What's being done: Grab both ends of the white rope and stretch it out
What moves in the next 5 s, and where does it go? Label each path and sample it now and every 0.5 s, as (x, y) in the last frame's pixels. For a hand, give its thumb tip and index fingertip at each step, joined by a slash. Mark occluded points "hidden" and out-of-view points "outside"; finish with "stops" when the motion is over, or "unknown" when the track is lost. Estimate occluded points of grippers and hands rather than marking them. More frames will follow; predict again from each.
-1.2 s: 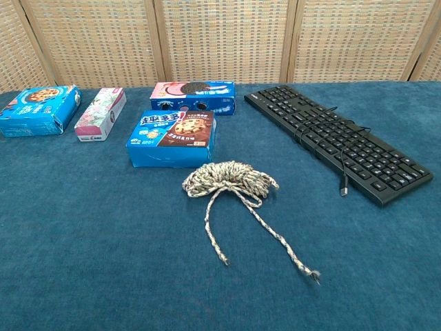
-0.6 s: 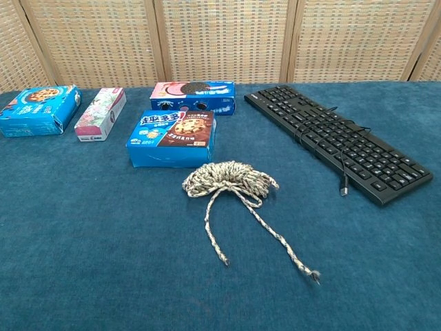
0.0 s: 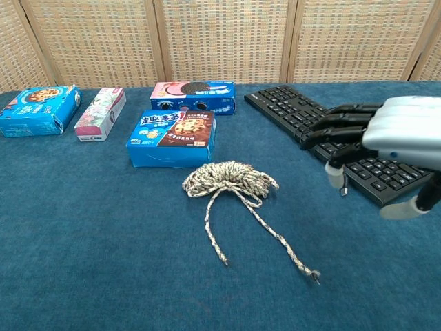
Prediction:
left robot hand: outside outside outside outside outside outside outside outside outside (93, 206)/(129, 165) (178, 222)/(199, 204)
right robot hand: (382, 213)/(338, 186) (338, 248)/(303, 230) (322, 267)/(293, 253) (316, 277)/(292, 265) (312, 273)/(293, 264) (308, 268)/(296, 261) (297, 264)/(294, 261) (297, 252)/(295, 248) (320, 223)/(318, 220) (339, 211)/(336, 207) (338, 209)/(336, 206)

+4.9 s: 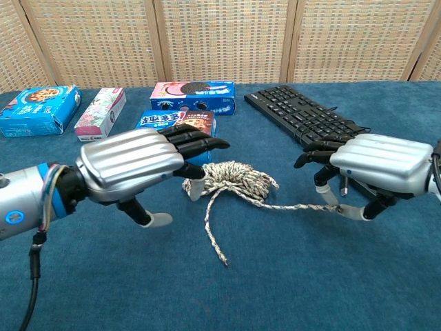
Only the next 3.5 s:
white braided rope bundle: (235, 185) (235, 185) (235, 185) (235, 185) (236, 185) (234, 183) (228, 178) (217, 183)
left robot hand: (171, 219)/(194, 199) (201, 233)/(215, 222) (210, 242)/(221, 236) (212, 246)/(222, 241) (213, 244)/(218, 241) (191, 219)/(195, 215) (109, 157)/(112, 152) (46, 157)/(49, 153)
right robot hand: (339, 209)/(336, 205) (336, 210)/(333, 206) (335, 212)/(333, 207) (338, 214)/(335, 210) (340, 214)/(337, 210) (350, 203)/(346, 199) (376, 178)/(373, 174) outside

